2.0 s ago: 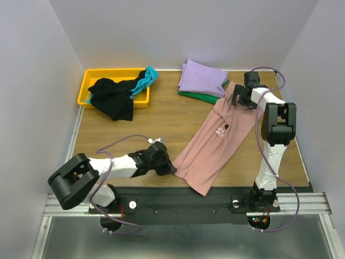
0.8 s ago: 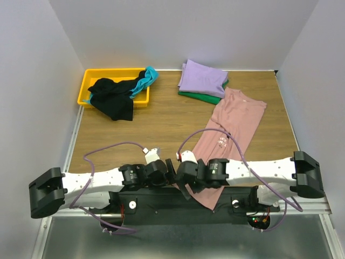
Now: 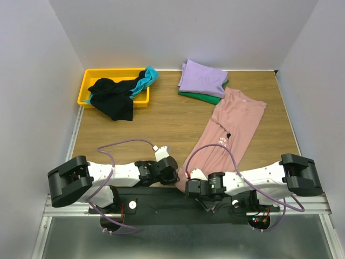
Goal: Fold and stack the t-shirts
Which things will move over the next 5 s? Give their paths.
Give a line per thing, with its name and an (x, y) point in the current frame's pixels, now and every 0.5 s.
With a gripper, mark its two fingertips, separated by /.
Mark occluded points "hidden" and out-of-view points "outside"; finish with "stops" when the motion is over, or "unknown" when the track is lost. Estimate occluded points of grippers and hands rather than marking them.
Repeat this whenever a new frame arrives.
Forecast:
pink t-shirt: (222, 146) (223, 141) (227, 134) (230, 128) (230, 128) (230, 127) (230, 127) (230, 127) (226, 131) (216, 141) (202, 153)
robot's left gripper: (177, 179)/(179, 179) (181, 170)/(181, 170) (196, 138)/(196, 138) (206, 124)/(206, 124) (212, 121)/(212, 121) (203, 120)/(218, 118) (187, 134)/(203, 133) (192, 143)/(201, 142) (199, 143)/(199, 143) (181, 166)/(181, 166) (162, 180)/(162, 180)
robot's right gripper: (208, 207)/(214, 201) (213, 192)/(213, 192) (225, 161)/(225, 161) (238, 146)/(238, 146) (244, 139)/(244, 139) (237, 133)/(255, 138) (225, 143)/(243, 149) (224, 160)/(237, 166) (228, 168)/(234, 172) (212, 186)/(213, 186) (202, 204)/(202, 204)

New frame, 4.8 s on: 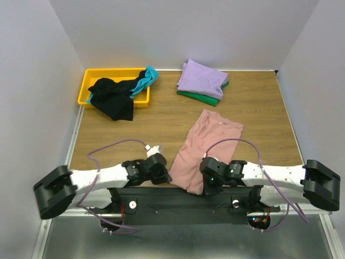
pink t-shirt: (206, 152) (197, 155) (200, 144) (202, 136) (205, 132) (207, 131) (203, 131) (193, 129) (174, 135) stops
robot's left gripper: (170, 179)/(170, 179) (159, 179)/(159, 179) (173, 142)/(174, 142) (187, 113)/(187, 113) (199, 103)/(199, 103) (191, 104)/(207, 102) (167, 119)/(185, 117) (144, 136)/(160, 130) (139, 135)/(154, 128) (140, 127)/(156, 122) (151, 128)/(159, 126)
robot's right gripper: (203, 197)/(203, 197) (200, 199)/(200, 199) (212, 162)/(212, 162) (225, 140)/(225, 140) (234, 135)/(234, 135) (227, 127)/(243, 136) (216, 130)/(232, 136) (190, 126)/(204, 123) (177, 126)/(190, 119) (190, 138)/(205, 141) (187, 136)/(194, 137)

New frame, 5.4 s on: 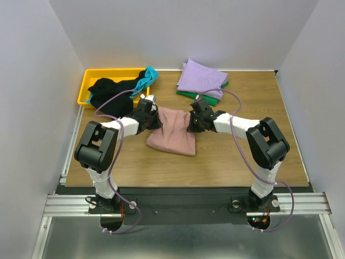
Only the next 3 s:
pink t-shirt: (172, 132) (182, 113) (192, 90) (200, 79) (202, 79) stops
robot's left gripper: (161, 125)/(161, 125) (169, 101)/(170, 101) (182, 77)/(182, 77) (192, 62)/(192, 62) (187, 67)/(189, 67) (174, 60)/(188, 57) (148, 102)/(163, 100)
robot's right gripper: (188, 129)/(189, 130) (195, 106)/(196, 106) (206, 86)/(207, 87) (219, 74)/(220, 74) (221, 77)/(222, 77) (224, 71)/(241, 76) (227, 106)/(242, 114)

